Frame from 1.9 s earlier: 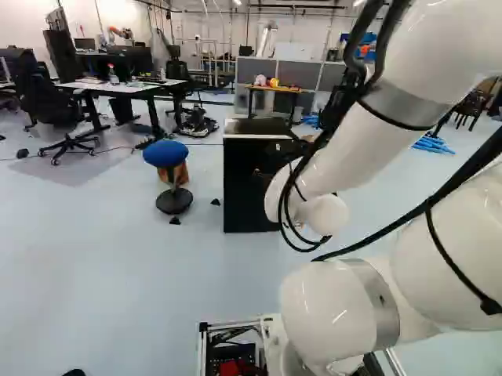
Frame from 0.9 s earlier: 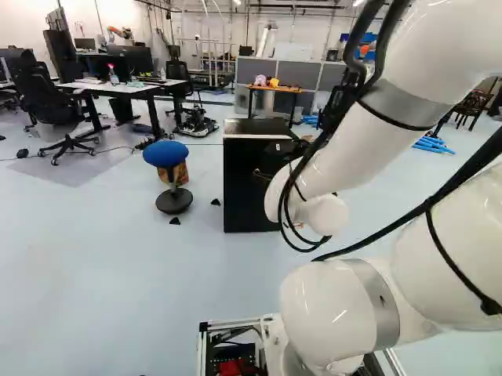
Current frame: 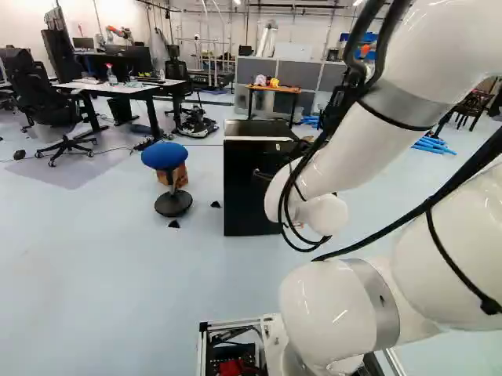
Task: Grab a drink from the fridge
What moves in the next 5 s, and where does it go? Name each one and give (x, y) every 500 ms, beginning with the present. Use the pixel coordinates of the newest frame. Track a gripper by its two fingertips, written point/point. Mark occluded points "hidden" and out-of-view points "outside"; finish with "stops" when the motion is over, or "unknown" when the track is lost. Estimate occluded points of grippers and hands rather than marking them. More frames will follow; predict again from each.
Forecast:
black mini fridge door: (259, 188) (261, 190) (264, 194) (267, 196) (271, 199) (275, 201) (280, 203) stops
robot's right gripper: (257, 170)/(291, 170) (257, 170)/(291, 170) (257, 170)/(291, 170) (257, 170)/(291, 170) (257, 170)/(291, 170) (257, 170)/(291, 170) (257, 170)/(291, 170) (257, 170)/(291, 170) (257, 170)/(291, 170) (256, 167)/(290, 169) (255, 159)/(288, 165)

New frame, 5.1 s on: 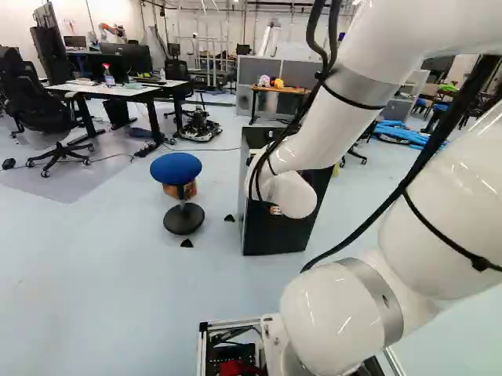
robot's right gripper: (255, 157)/(288, 163) (254, 155)/(286, 164) (250, 155)/(281, 163) (247, 154)/(278, 162) (248, 157)/(278, 166) (246, 162)/(275, 170) (241, 165)/(269, 172) (240, 162)/(267, 170) (244, 159)/(271, 167) (246, 157)/(272, 166) (248, 156)/(274, 165)

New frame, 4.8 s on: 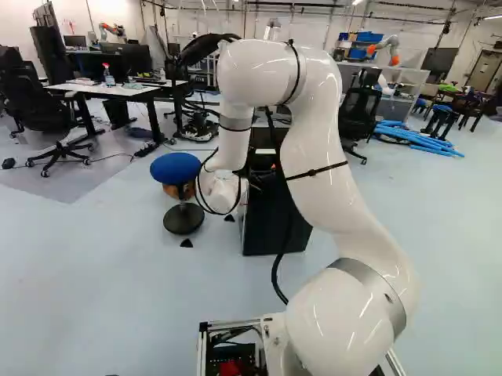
black mini fridge door: (284, 204) (284, 204) (284, 204) (284, 204) (285, 206) (286, 211) (287, 213) (287, 214) (289, 217) (292, 222) (298, 227)
robot's right gripper: (247, 156)/(273, 166) (249, 156)/(274, 165) (249, 156)/(275, 165) (252, 157)/(277, 167) (254, 158)/(279, 169) (253, 163)/(280, 173) (257, 164)/(283, 175) (263, 167)/(289, 179) (270, 171)/(296, 185) (278, 176)/(304, 192) (289, 183)/(315, 203)

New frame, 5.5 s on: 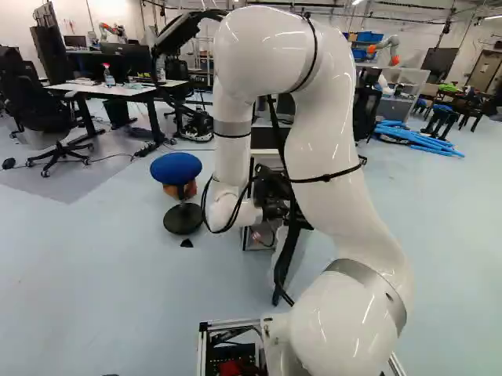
black mini fridge door: (304, 233) (310, 235) (317, 237) (325, 238) (333, 239) (342, 238) (350, 236) (357, 232) (361, 228) (365, 225) (366, 225)
robot's right gripper: (302, 192)/(326, 216) (313, 198)/(337, 226) (323, 198)/(342, 227) (334, 200)/(346, 232) (348, 204)/(352, 237) (362, 205)/(359, 236) (375, 205)/(366, 234) (388, 204)/(374, 232) (397, 201)/(382, 227) (403, 195)/(390, 221) (399, 190)/(391, 217)

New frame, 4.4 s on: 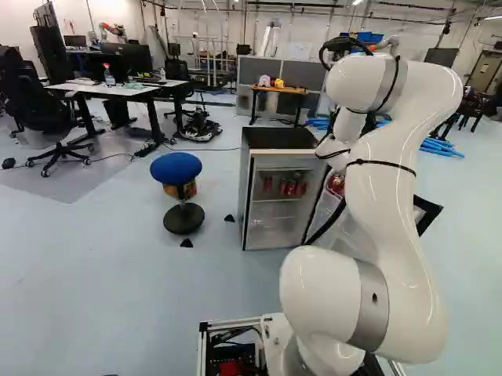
robot's right gripper: (403, 196)/(389, 222) (400, 191)/(391, 218) (392, 186)/(393, 215) (379, 181)/(391, 209) (364, 175)/(385, 201) (347, 171)/(375, 193) (330, 169)/(362, 187) (312, 174)/(345, 186) (294, 178)/(325, 185) (281, 186)/(311, 189) (272, 193)/(301, 194)

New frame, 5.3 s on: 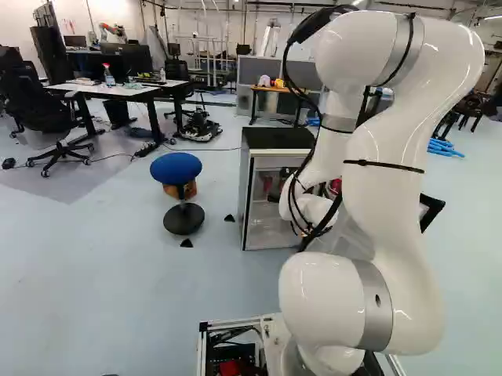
robot's right gripper: (271, 195)/(299, 196) (268, 195)/(295, 196) (266, 192)/(291, 193) (264, 190)/(289, 190) (265, 189)/(288, 190) (264, 192)/(287, 192) (265, 192)/(287, 192) (264, 190)/(285, 190) (264, 190)/(284, 190) stops

